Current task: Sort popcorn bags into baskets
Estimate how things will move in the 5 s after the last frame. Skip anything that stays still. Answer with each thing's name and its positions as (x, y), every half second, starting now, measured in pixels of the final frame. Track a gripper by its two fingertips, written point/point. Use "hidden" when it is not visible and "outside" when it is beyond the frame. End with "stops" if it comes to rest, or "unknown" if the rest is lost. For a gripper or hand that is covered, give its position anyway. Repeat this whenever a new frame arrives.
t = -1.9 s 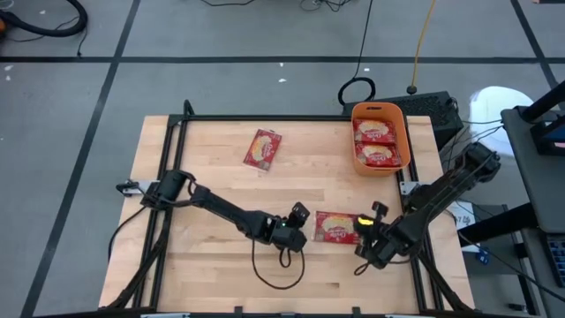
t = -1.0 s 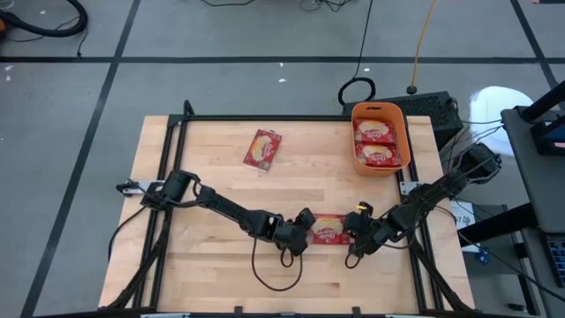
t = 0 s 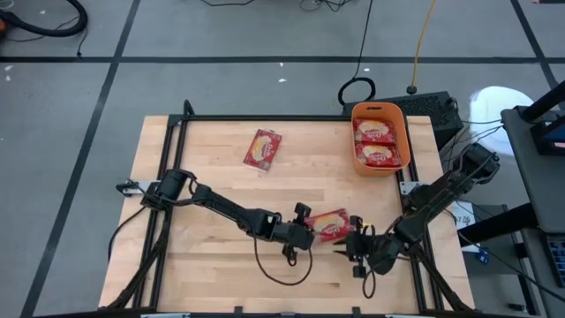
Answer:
red popcorn bag: (328, 226) (329, 221) (327, 220) (325, 219) (325, 218) (325, 219) (327, 219) (328, 219) (334, 208) (348, 191) (361, 179)
robot's left gripper: (313, 230)/(313, 230) (313, 229)/(313, 229) (314, 230)/(314, 231) (314, 231)/(314, 231) (315, 230)/(315, 232) (308, 215)/(313, 230) (291, 220)/(295, 233) (288, 221)/(291, 229) stops
robot's right gripper: (333, 251)/(333, 246) (338, 238)/(338, 229) (333, 230)/(332, 223) (330, 226)/(330, 219) (330, 225)/(330, 224) (330, 225)/(330, 224) (334, 225)/(334, 224) (334, 224)/(334, 223) (339, 214)/(339, 213) (352, 196)/(352, 196) (368, 183)/(368, 182)

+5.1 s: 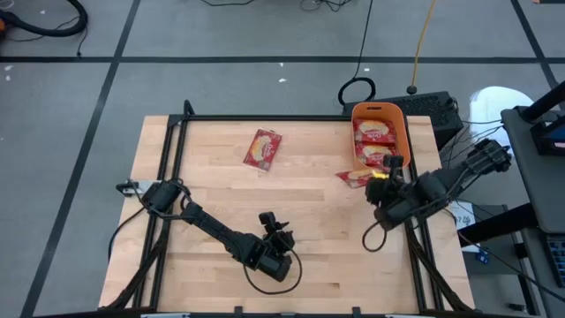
red popcorn bag: (364, 178) (375, 153) stops
robot's right gripper: (370, 179)/(370, 178) (382, 154)/(383, 153) (392, 152)/(393, 151) (388, 154)/(388, 153) (383, 152)/(383, 151) (385, 154)/(385, 153) (385, 159)/(386, 154) (360, 148)/(361, 146) (361, 150)/(361, 150) (370, 153)/(370, 153) (368, 158)/(368, 158)

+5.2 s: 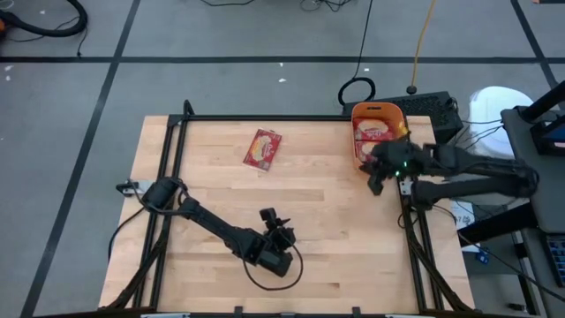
red popcorn bag: (262, 149) (262, 149) (262, 149) (262, 149) (262, 149) (262, 150) (262, 150) (266, 159) (276, 182) (291, 209) (297, 214)
robot's left gripper: (290, 219)/(293, 227) (259, 202)/(264, 209) (259, 174)/(265, 181) (265, 158)/(275, 168) (258, 167)/(267, 175) (258, 167)/(270, 175) (262, 159)/(275, 168) (265, 169)/(268, 171) (275, 199)/(275, 199) (282, 226)/(282, 227) (288, 228)/(289, 229)
robot's right gripper: (360, 167)/(360, 167) (329, 205)/(329, 205) (324, 219)/(324, 219) (324, 216)/(324, 216) (325, 219)/(325, 219) (325, 219)/(325, 219) (327, 218)/(327, 218) (323, 220)/(323, 220) (324, 219)/(324, 219) (310, 233)/(310, 227) (300, 231)/(299, 221)

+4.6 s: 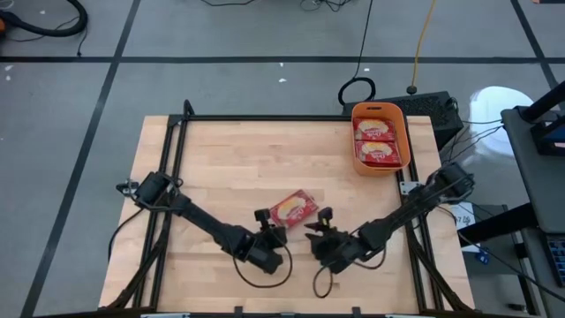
red popcorn bag: (293, 209) (298, 215) (295, 220) (296, 222) (308, 217) (330, 196) (353, 168) (369, 137) (372, 121) (371, 115) (372, 115)
robot's left gripper: (284, 227)/(284, 227) (291, 230)/(291, 230) (294, 236)/(294, 237) (289, 233)/(289, 235) (279, 220)/(286, 234) (278, 218)/(285, 232) (279, 220)/(284, 230) (279, 222)/(284, 233) (284, 218)/(288, 226) (294, 219)/(296, 227) (295, 217)/(297, 225)
robot's right gripper: (306, 233)/(306, 226) (300, 229)/(299, 219) (302, 223)/(302, 216) (304, 223)/(304, 221) (314, 219)/(314, 218) (338, 199)/(338, 197) (361, 168)/(361, 167) (378, 138)/(378, 136) (385, 119)/(385, 118) stops

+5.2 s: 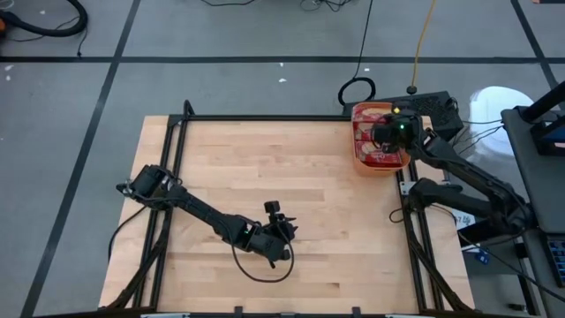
red popcorn bag: (373, 116) (374, 129) stops
robot's left gripper: (295, 217)/(297, 225) (297, 219)/(298, 227) (297, 219)/(298, 227) (297, 221)/(298, 229) (297, 220)/(298, 228) (298, 216)/(299, 224) (299, 214)/(300, 221) (299, 216)/(300, 224) (301, 215)/(302, 223) (301, 215)/(302, 223) (298, 198)/(300, 206)
robot's right gripper: (384, 116)/(385, 115) (382, 121)/(382, 120) (381, 126)/(381, 122) (383, 127)/(384, 121) (385, 123)/(387, 115) (380, 139)/(382, 135) (376, 145)/(376, 145) (376, 131)/(376, 131) (378, 134)/(378, 134) (378, 126)/(378, 126) (339, 141)/(339, 141)

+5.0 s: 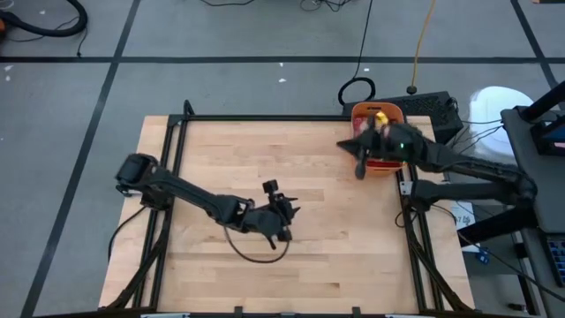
robot's left gripper: (298, 198)/(300, 206) (271, 187)/(274, 195) (265, 193)/(266, 200) (256, 200)/(256, 200) (240, 194)/(240, 194) (236, 197)/(236, 197) (231, 192)/(231, 193) (228, 186)/(228, 187) stops
robot's right gripper: (339, 141)/(339, 141) (320, 182)/(320, 182) (326, 195)/(326, 195) (336, 197)/(336, 197) (342, 195)/(342, 195) (345, 195)/(345, 195) (348, 194)/(348, 194) (352, 192)/(352, 192) stops

